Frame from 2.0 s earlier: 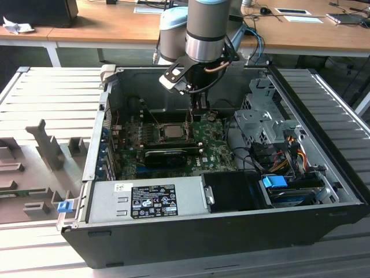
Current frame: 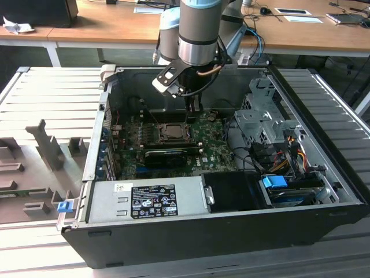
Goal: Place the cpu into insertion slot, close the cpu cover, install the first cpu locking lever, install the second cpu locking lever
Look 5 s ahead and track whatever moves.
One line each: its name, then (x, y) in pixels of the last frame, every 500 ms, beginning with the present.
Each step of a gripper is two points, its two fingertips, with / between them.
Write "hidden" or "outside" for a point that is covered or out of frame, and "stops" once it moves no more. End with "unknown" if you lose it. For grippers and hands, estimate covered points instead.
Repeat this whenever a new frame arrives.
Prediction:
gripper: (192, 127)/(192, 127) (186, 128)/(186, 128) (179, 129)/(179, 129) (176, 130)/(176, 129) (174, 130)/(174, 130) (174, 129)/(174, 129) (174, 129)/(174, 129) (174, 128)/(174, 128) (174, 127)/(174, 126) (174, 122)/(174, 121) (174, 120)/(174, 119)

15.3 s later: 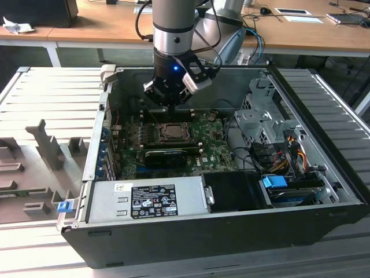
gripper: (172, 121)/(172, 121) (166, 122)/(166, 122) (161, 122)/(161, 122) (154, 123)/(154, 123) (148, 123)/(148, 123) (147, 122)/(146, 122) (145, 122)/(145, 122) (143, 120)/(143, 120) (142, 117)/(142, 117) (143, 117)/(143, 117) (145, 117)/(145, 117)

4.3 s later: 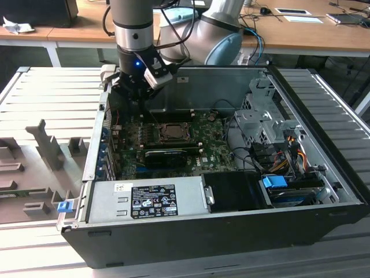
metal CPU locking lever: (153, 116) (153, 116) (154, 116) (161, 116) (171, 118) stops
gripper: (142, 117)/(142, 117) (144, 117)/(144, 117) (149, 117)/(148, 117) (159, 116)/(159, 116) (170, 117)/(169, 117) (172, 115)/(172, 115) (173, 117)/(172, 117) (174, 119)/(173, 119) (175, 119)/(174, 119) (176, 120)/(176, 120) (177, 120)/(177, 120)

